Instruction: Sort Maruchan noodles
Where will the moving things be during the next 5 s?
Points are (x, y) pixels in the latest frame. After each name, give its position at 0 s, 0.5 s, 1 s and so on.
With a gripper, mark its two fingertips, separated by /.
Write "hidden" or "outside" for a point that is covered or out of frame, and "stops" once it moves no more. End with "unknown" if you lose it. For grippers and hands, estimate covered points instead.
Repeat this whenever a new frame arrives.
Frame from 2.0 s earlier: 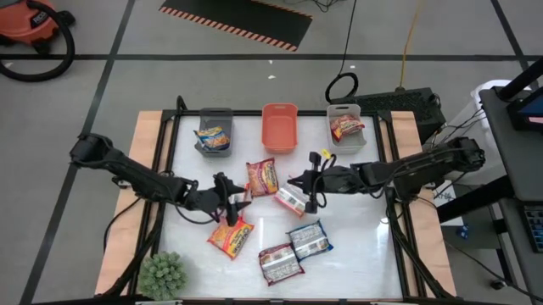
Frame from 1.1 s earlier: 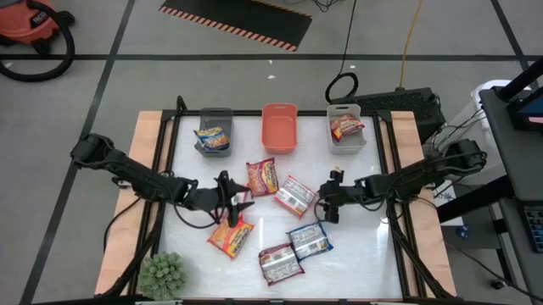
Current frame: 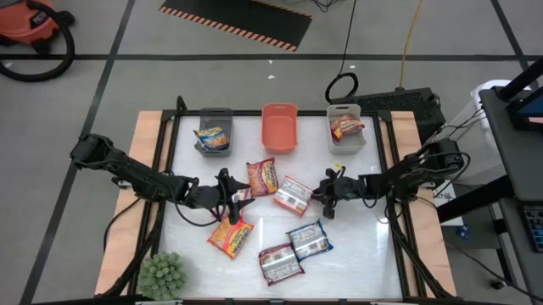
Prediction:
pink noodle packet: (293, 196) (285, 190) (267, 160) (268, 119) (272, 117) (275, 118) (274, 122) (274, 127) stops
robot's left gripper: (251, 187)/(255, 199) (247, 190)/(251, 202) (246, 197)/(249, 210) (244, 201)/(247, 215) (244, 199)/(246, 212) (245, 189)/(248, 202) (246, 183)/(249, 196) (252, 177)/(255, 190) (254, 172)/(257, 185) stops
robot's right gripper: (309, 197)/(309, 194) (297, 182)/(297, 182) (280, 152)/(280, 152) (278, 117)/(278, 117) (286, 103)/(286, 103) (283, 109)/(283, 109) (285, 123)/(286, 121) (286, 138)/(290, 134) (281, 139)/(285, 135) (276, 132)/(276, 131) (273, 138)/(273, 138)

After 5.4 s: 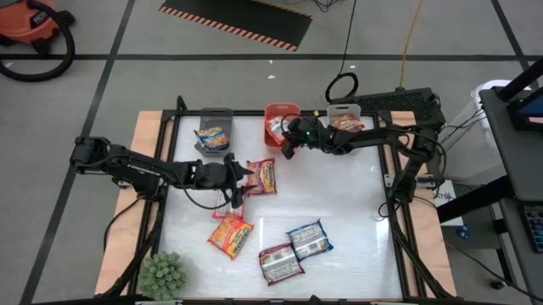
dark gray plastic bin: (216, 132) (216, 132) (216, 132) (216, 132) (216, 132) (217, 134) (219, 135) (222, 136) (227, 137) (232, 139) (234, 136)
blue and yellow noodle packet: (212, 138) (212, 138) (212, 138) (212, 138) (213, 138) (215, 139) (218, 140) (221, 140) (225, 142) (229, 143) (231, 141)
robot's left gripper: (254, 173)/(256, 186) (255, 170)/(258, 183) (248, 156)/(253, 167) (215, 133)/(224, 141) (200, 132)/(211, 138) (204, 138)/(207, 140) (212, 138)/(214, 140) (194, 136)/(197, 137) (213, 139)/(215, 141) (204, 137)/(207, 138) (228, 159)/(229, 162)
robot's right gripper: (282, 133)/(282, 133) (276, 122)/(276, 122) (280, 132)/(280, 132) (280, 138)/(280, 138) stops

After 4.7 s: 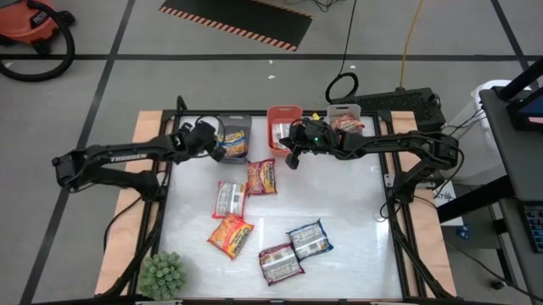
dark gray plastic bin: (233, 139) (234, 135) (234, 130) stops
robot's left gripper: (212, 136)/(215, 138) (232, 165)/(233, 168) (231, 150)/(232, 153) (230, 150)/(231, 154) (225, 153)/(227, 156) (228, 163)/(229, 166) (230, 173)/(230, 177) (228, 182)/(228, 185) (226, 189)/(226, 192) stops
robot's right gripper: (279, 140)/(279, 140) (280, 142)/(280, 142) (279, 142)/(279, 142) (279, 149)/(279, 149) (274, 171)/(274, 171) (273, 179)/(273, 179) (275, 185)/(275, 184) (271, 195)/(276, 186) (269, 195)/(274, 187) (270, 185)/(271, 184) (274, 173)/(274, 172)

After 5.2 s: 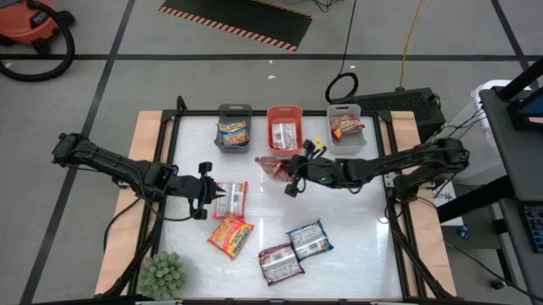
dark red noodle packet: (274, 169) (294, 133) (311, 115) (330, 111) (342, 109) (343, 110) (344, 112) (344, 116) (344, 119) stops
robot's left gripper: (225, 191)/(224, 195) (225, 186)/(225, 189) (225, 178)/(226, 182) (226, 177)/(226, 181) (226, 177)/(227, 181) (226, 177)/(227, 181) (230, 175)/(230, 179) (236, 167)/(236, 170) (236, 167)/(236, 170) (237, 174)/(237, 178) (238, 176)/(239, 180)
robot's right gripper: (278, 161)/(278, 161) (302, 130)/(302, 130) (319, 111)/(319, 111) (342, 99)/(342, 99) (348, 103)/(348, 103) (345, 105)/(345, 105) (349, 115)/(349, 115) (354, 126)/(357, 125) (340, 111)/(346, 109) (331, 110)/(331, 109) (337, 120)/(337, 120)

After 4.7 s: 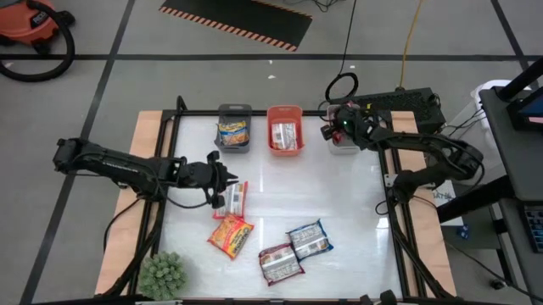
pink noodle packet: (230, 200) (230, 200) (230, 200) (230, 200) (230, 200) (230, 200) (230, 200) (230, 200) (230, 200) (236, 194) (245, 186)
robot's left gripper: (237, 177)/(238, 181) (238, 176)/(239, 179) (238, 175)/(239, 178) (240, 172)/(240, 176) (240, 179)/(240, 183) (223, 202)/(224, 207) (210, 207)/(213, 212) (213, 214)/(216, 221) (215, 211)/(222, 222) (221, 206)/(221, 207) (227, 183)/(228, 183)
robot's right gripper: (334, 115)/(334, 115) (338, 122)/(338, 122) (336, 119)/(336, 119) (315, 144)/(315, 144) (304, 172)/(304, 172) (303, 180)/(303, 180) (303, 192)/(303, 192) (306, 204)/(306, 204) (304, 209)/(304, 209) (297, 194)/(297, 194) (294, 174)/(294, 174)

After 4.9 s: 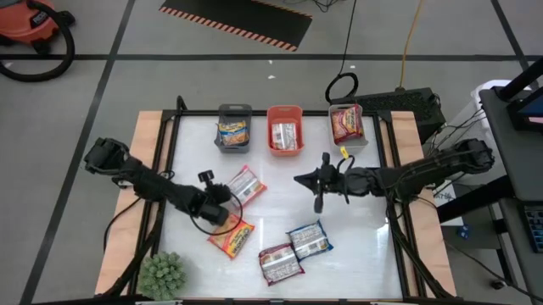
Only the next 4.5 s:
pink noodle packet: (243, 188) (254, 179) (261, 164) (269, 176) (269, 176) (268, 172) (269, 169) (271, 151) (275, 130) (280, 119)
robot's left gripper: (225, 188)/(225, 189) (241, 166)/(241, 166) (248, 153)/(248, 153) (261, 161)/(261, 161) (263, 164)/(263, 164) (263, 163)/(263, 163) (263, 163)/(263, 163) (249, 152)/(255, 163) (231, 163)/(238, 175) (232, 177)/(238, 189)
robot's right gripper: (294, 177)/(294, 177) (291, 164)/(292, 163) (282, 166)/(284, 158) (276, 174)/(279, 165) (275, 180)/(278, 172) (271, 176)/(274, 169) (272, 172)/(273, 167) (275, 159)/(276, 155) (283, 130)/(286, 125) (287, 123)/(289, 118)

